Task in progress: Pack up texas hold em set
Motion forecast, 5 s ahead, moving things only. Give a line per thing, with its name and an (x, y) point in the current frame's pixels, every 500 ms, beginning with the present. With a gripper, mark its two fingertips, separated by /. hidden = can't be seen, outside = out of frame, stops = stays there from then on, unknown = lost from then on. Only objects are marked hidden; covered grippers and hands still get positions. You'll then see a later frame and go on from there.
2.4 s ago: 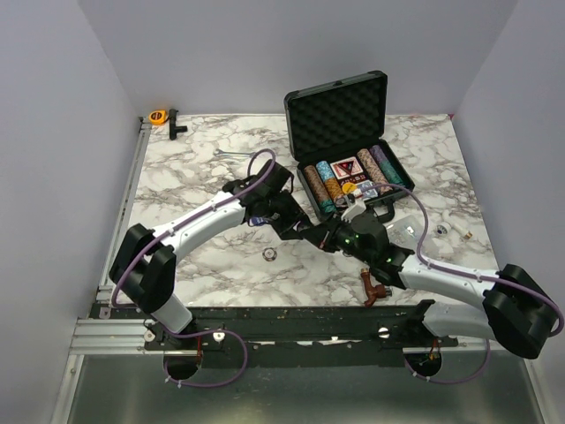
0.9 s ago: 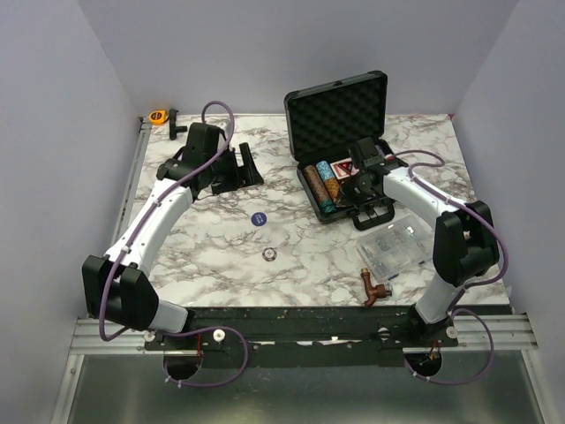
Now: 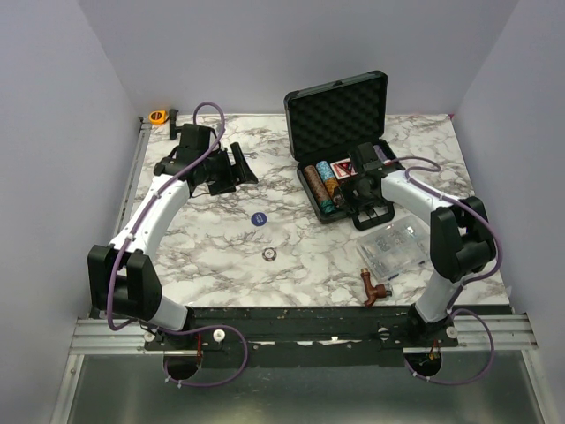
robot's left gripper: (236, 188)/(256, 180) (239, 188)/(258, 180) (241, 189)/(260, 180) (242, 189)/(261, 181) (243, 190)/(262, 182) (244, 191)/(262, 182) (253, 209)/(279, 203) (263, 244)/(290, 247) (260, 251)/(283, 258) (260, 254)/(279, 261) (265, 256)/(275, 260)
robot's right gripper: (336, 197)/(341, 206) (336, 189)/(345, 196) (354, 191)/(359, 194) (346, 196)/(348, 197) (344, 198)/(346, 199) (334, 181)/(338, 183) (329, 179)/(351, 184) (334, 202)/(356, 204) (340, 211)/(361, 213) stops

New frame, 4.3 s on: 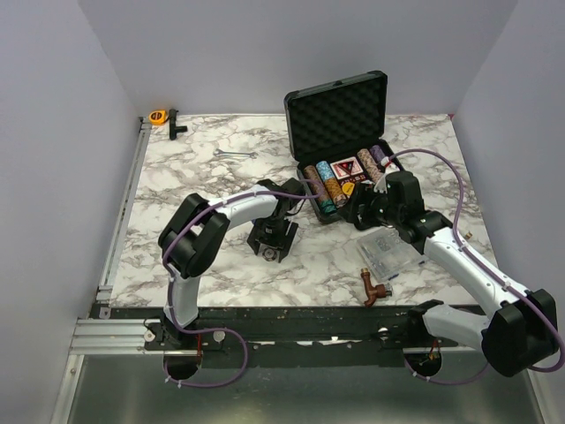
grey and white poker chip: (269, 254) (269, 254) (270, 254) (273, 244) (279, 238) hidden hidden hidden hidden (291, 231) hidden
robot's left gripper: (259, 254)/(280, 261) (262, 255)/(277, 260) (264, 256)/(274, 259) (268, 241)/(278, 245) (274, 235)/(285, 240) (274, 236)/(284, 242) (271, 240)/(281, 246) (271, 240)/(281, 246) (272, 239)/(282, 246) (263, 220)/(287, 232) (255, 185)/(281, 191)
robot's right gripper: (339, 211)/(360, 213) (338, 214)/(358, 216) (336, 216)/(356, 218) (327, 216)/(345, 220) (308, 215)/(318, 222) (294, 219)/(300, 226) (281, 235)/(287, 240) (275, 239)/(279, 243) (274, 243)/(274, 243) (285, 235)/(285, 235) (334, 196)/(334, 196)

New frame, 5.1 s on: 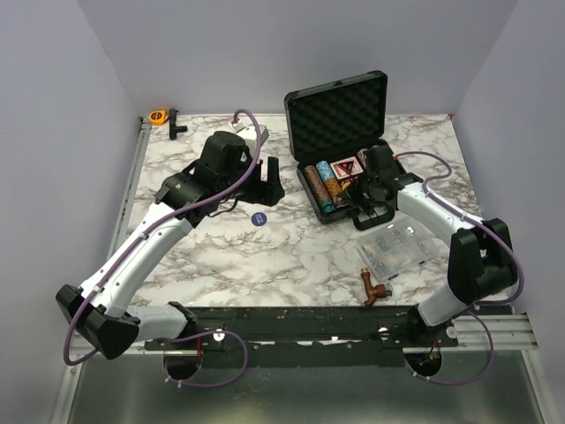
robot's left gripper: (258, 186)/(283, 192) (261, 195)/(285, 201) (262, 194)/(286, 201) (262, 195)/(286, 202) (262, 196)/(286, 203) stops
robot's right gripper: (339, 197)/(339, 197) (345, 198)/(345, 198) (344, 200)/(344, 200) (344, 200)/(345, 202) (343, 199)/(345, 202) (343, 193)/(351, 201) (347, 187)/(355, 192) (346, 194)/(351, 197) (340, 200)/(342, 202) (348, 191)/(354, 195) (344, 200)/(345, 201)

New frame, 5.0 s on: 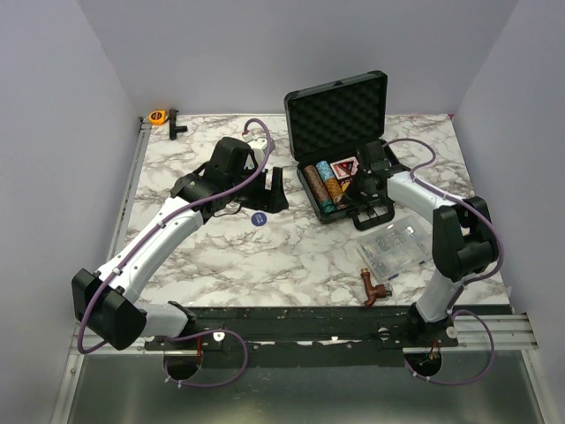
robot's left gripper: (265, 199)/(288, 205) (266, 200)/(288, 205) (266, 200)/(288, 206) (265, 199)/(287, 204) (222, 189)/(247, 183) (200, 189)/(220, 174) (204, 189)/(224, 174) stops
robot's right gripper: (343, 200)/(345, 201) (347, 197)/(349, 199) (344, 202)/(345, 203) (333, 190)/(346, 196) (261, 207)/(287, 199) (251, 228)/(273, 214) (250, 224)/(266, 214) (252, 221)/(264, 213) (253, 220)/(263, 213) (264, 232)/(278, 223) (252, 223)/(273, 212)

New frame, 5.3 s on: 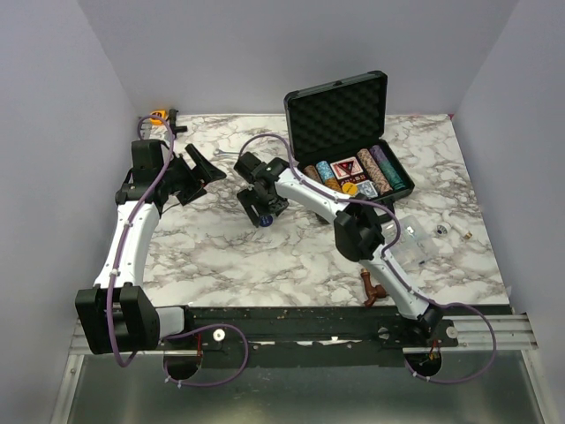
blue round blind button: (264, 220) (265, 220) (263, 221) (268, 225) (257, 228) (205, 246) (182, 254) (183, 254) (183, 254) (183, 254) (190, 252)
robot's left gripper: (206, 189)/(224, 174) (206, 189)/(224, 174) (206, 189)/(224, 174) (206, 189)/(224, 173) (207, 190)/(224, 174) (208, 190)/(225, 175) (198, 213)/(220, 194) (176, 256)/(197, 233) (176, 263)/(194, 245) (177, 263)/(193, 247) (181, 260)/(190, 250)
robot's right gripper: (257, 227)/(275, 217) (257, 227)/(273, 217) (256, 226)/(268, 218) (260, 224)/(270, 218) (276, 222)/(286, 217) (290, 191)/(291, 191) (286, 209)/(288, 209) (283, 216)/(285, 216) stops

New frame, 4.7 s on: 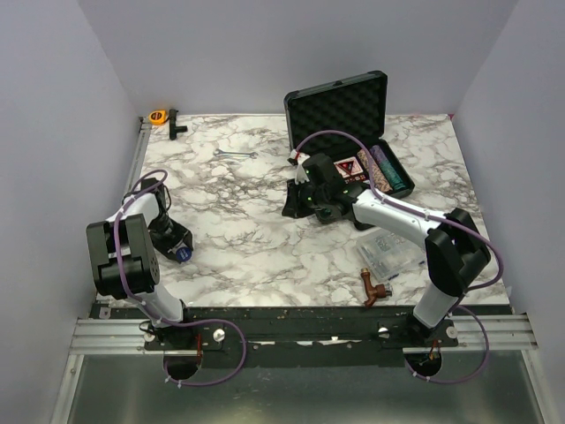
blue round blind button: (183, 254) (194, 251) (245, 221) (289, 208) hidden hidden hidden (343, 181) (352, 186) stops
robot's left gripper: (181, 260)/(190, 250) (183, 259)/(193, 250) (237, 221)/(249, 217) (282, 205)/(294, 208) (287, 206)/(297, 214) (289, 207)/(298, 217) (289, 210)/(298, 219) (266, 182)/(291, 195) (260, 180)/(287, 190) stops
robot's right gripper: (282, 213)/(284, 213) (283, 213)/(284, 213) (312, 201)/(313, 201) (330, 196)/(332, 197) (311, 193)/(317, 200) (294, 208)/(299, 212) (294, 215)/(294, 215) (342, 183)/(342, 183) (349, 189)/(349, 189) (348, 189)/(350, 189) (348, 191)/(355, 194)

